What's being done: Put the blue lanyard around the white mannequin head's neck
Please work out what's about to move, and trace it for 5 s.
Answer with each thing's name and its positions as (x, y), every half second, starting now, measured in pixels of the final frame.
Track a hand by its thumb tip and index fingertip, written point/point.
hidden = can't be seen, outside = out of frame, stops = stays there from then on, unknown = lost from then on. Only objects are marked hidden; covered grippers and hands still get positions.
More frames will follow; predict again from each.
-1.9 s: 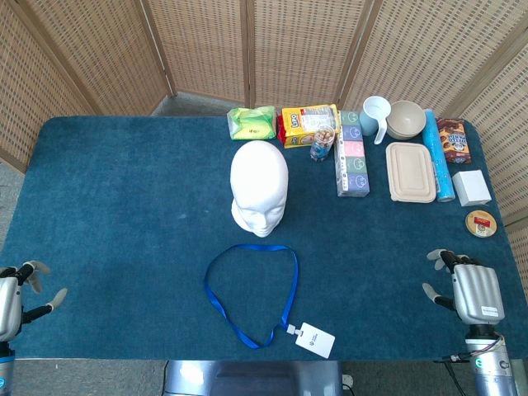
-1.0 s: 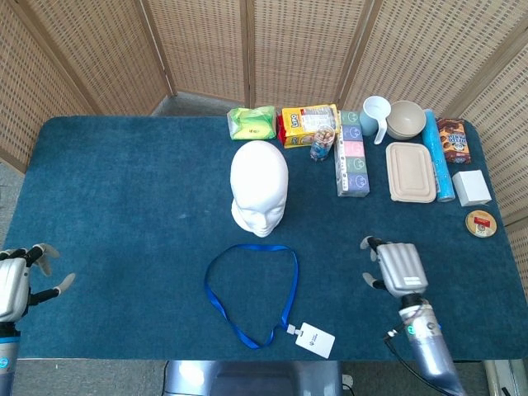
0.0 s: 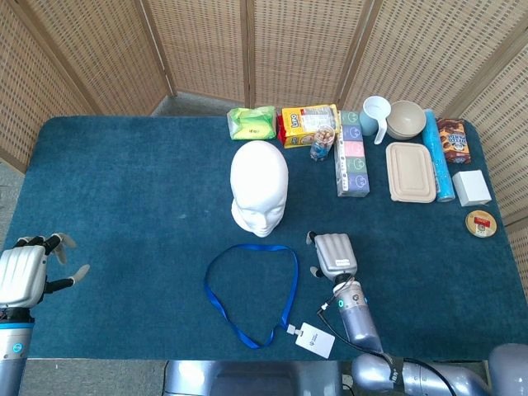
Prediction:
left robot hand: (88, 266)/(75, 246) (92, 265)/(78, 244) (97, 264)/(85, 243) (100, 263)/(87, 243) stops
right robot hand: (312, 268)/(308, 242) (310, 266)/(309, 241) (299, 271)/(299, 246) (294, 276)/(293, 249) (290, 275)/(290, 247) (291, 268)/(292, 242) (291, 262)/(292, 241) (292, 258)/(293, 243) (294, 254)/(295, 246) stops

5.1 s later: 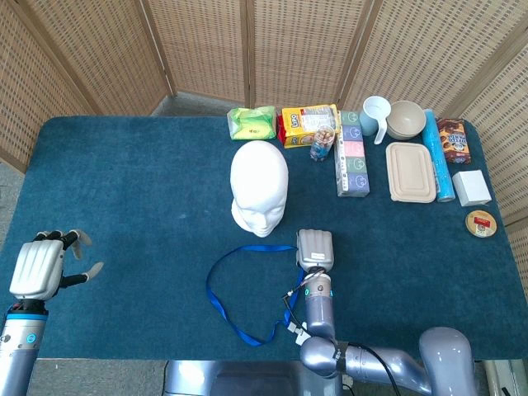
left robot hand: (102, 263)/(91, 243) (127, 261)/(118, 240) (170, 258)/(163, 239) (201, 263)/(195, 246) (219, 267)/(214, 252) (228, 268)/(223, 254) (228, 266)/(224, 254) (228, 266)/(224, 255) (226, 260)/(223, 255) (225, 257)/(222, 253) (219, 254)/(217, 250)
right robot hand: (297, 252)/(298, 247) (296, 253)/(297, 248) (297, 255)/(298, 250) (300, 256)/(301, 251) (303, 257)/(304, 252) (305, 255)/(306, 251) stops

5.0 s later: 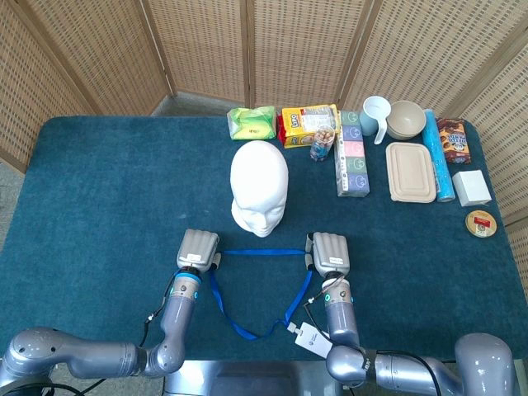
blue lanyard with white badge: (271, 300) (271, 299) (271, 299) (271, 297) (270, 285) (264, 264) (257, 253) (249, 227) (249, 212) (252, 200) (257, 194)
left robot hand: (219, 254)/(217, 250) (218, 252)/(215, 248) (218, 251)/(215, 247) (213, 245)/(209, 241) (212, 238)/(205, 235) (205, 230)/(199, 229) (196, 217)/(187, 216) (190, 196)/(182, 196) (190, 179)/(182, 178) (192, 162)/(185, 161) (204, 152)/(196, 151)
right robot hand: (308, 255)/(309, 250) (309, 253)/(310, 249) (312, 252)/(313, 247) (312, 250)/(312, 245) (304, 253)/(304, 247) (304, 252)/(303, 245) (308, 243)/(305, 237) (307, 224)/(304, 218) (309, 205)/(307, 199) (314, 186)/(311, 179) (313, 165)/(312, 159)

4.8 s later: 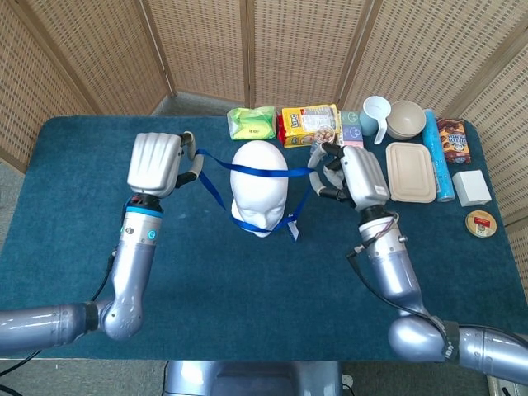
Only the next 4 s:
blue lanyard with white badge: (256, 196) (260, 190) (262, 185) (263, 183) (269, 187) (272, 193) stops
left robot hand: (200, 155)/(193, 154) (208, 147)/(201, 147) (212, 143)/(205, 142) (213, 144)/(206, 143) (217, 156)/(210, 142) (218, 164)/(211, 131) (213, 169)/(207, 128) (178, 197)/(172, 154) (124, 235)/(114, 192)
right robot hand: (313, 172)/(311, 167) (314, 155)/(313, 148) (314, 142)/(314, 136) (315, 138)/(314, 132) (311, 145)/(308, 130) (303, 151)/(303, 126) (304, 149)/(306, 122) (334, 163)/(337, 137) (366, 212)/(371, 189)

